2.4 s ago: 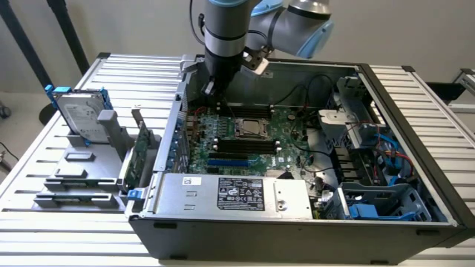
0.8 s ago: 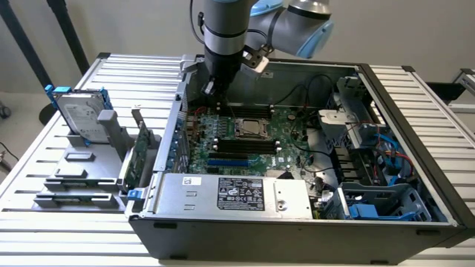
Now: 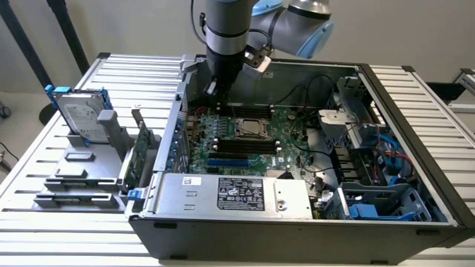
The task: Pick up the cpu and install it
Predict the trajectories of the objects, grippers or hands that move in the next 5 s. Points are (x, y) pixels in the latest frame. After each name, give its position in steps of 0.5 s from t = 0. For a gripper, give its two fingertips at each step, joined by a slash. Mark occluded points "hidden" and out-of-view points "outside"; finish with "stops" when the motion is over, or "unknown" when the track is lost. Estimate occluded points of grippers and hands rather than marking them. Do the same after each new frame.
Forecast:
metal CPU socket lever: (232, 107) (235, 107) (238, 107) (242, 109) (246, 111) stops
gripper: (223, 101)/(223, 101) (227, 101)/(227, 101) (232, 102)/(232, 101) (237, 102)/(237, 102) (239, 103)/(239, 103) (239, 106)/(239, 106) (239, 109)/(239, 109) (238, 112)/(239, 112) (238, 115)/(238, 114) stops

